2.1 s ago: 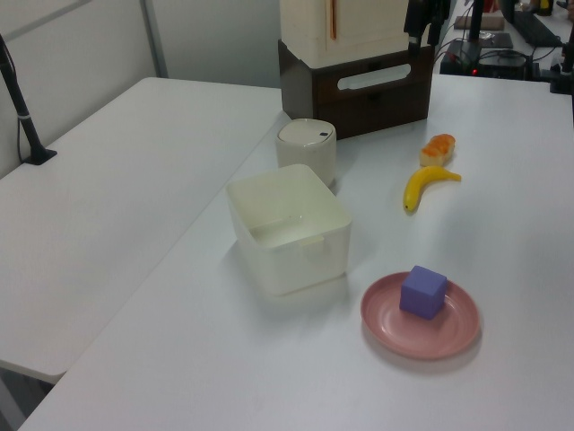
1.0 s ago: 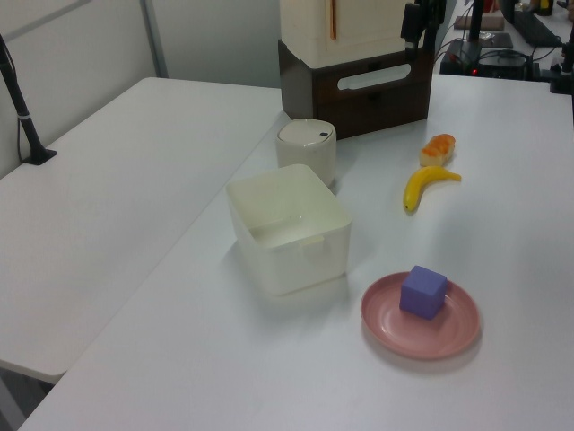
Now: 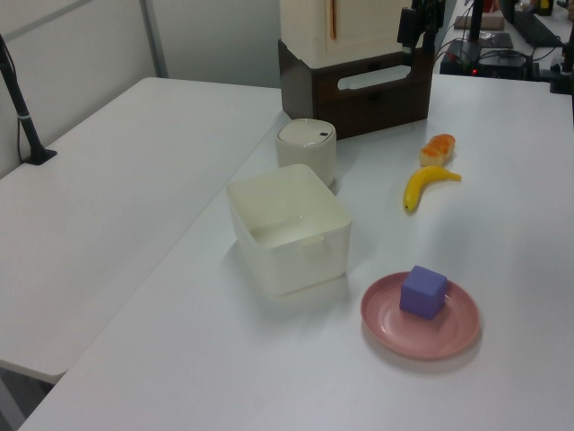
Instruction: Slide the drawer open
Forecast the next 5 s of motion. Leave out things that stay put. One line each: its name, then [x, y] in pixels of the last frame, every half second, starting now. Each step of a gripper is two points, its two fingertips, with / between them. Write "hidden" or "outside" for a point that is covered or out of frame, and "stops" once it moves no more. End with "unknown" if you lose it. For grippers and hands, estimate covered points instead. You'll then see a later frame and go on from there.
gripper: [426, 52]/[408, 63] [426, 52]/[408, 63] [422, 51]/[403, 65] [419, 40]/[407, 59] [404, 44]/[398, 70] [402, 60]/[397, 87] [405, 68]/[400, 94] [407, 65]/[400, 91] [407, 67]/[400, 93] [405, 71]/[397, 97] [391, 77]/[382, 103]

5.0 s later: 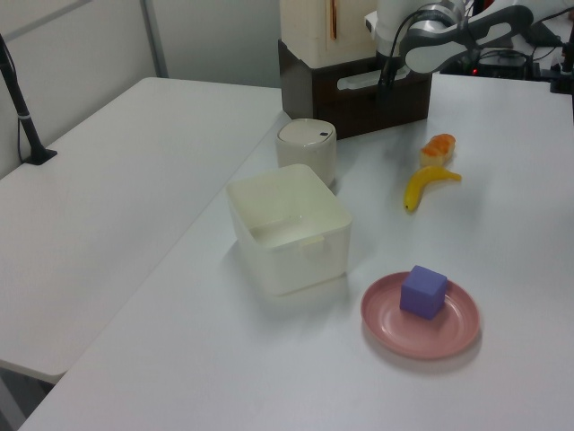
gripper: [392, 77]/[383, 102] [389, 73]/[379, 98] [386, 68]/[376, 93] [385, 70]/[376, 97] [385, 70]/[376, 97] [386, 69]/[377, 96] [393, 65]/[384, 92] [394, 67]/[384, 93] [394, 73]/[385, 99] [390, 75]/[378, 101] [390, 77]/[377, 102]

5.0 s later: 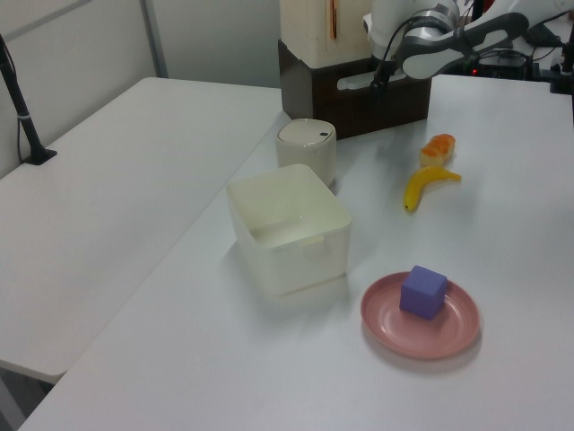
brown drawer with white handle: [371, 78] [372, 79] [373, 80] [375, 83] [378, 85] [382, 87] [383, 89] stops
gripper: [390, 77]/[377, 102] [390, 84]/[378, 110] [389, 87]/[377, 112] [389, 89]/[378, 115] [389, 97]/[378, 123] [390, 100]/[379, 126] [389, 105]/[378, 130] [390, 107]/[379, 132] [386, 108]/[373, 130] [387, 95]/[369, 114] [398, 66]/[376, 79]

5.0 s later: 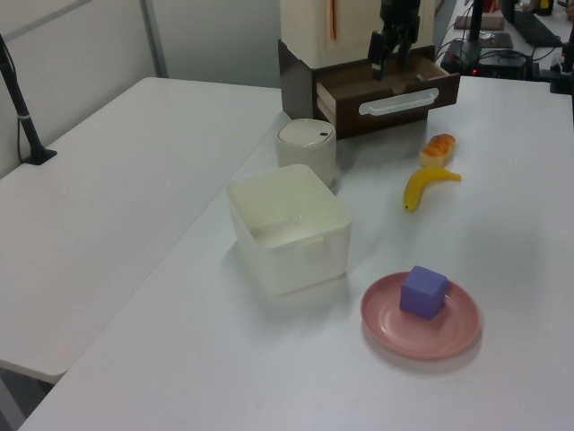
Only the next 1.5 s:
gripper: [399, 65]/[377, 78] [433, 42]/[410, 52] stops

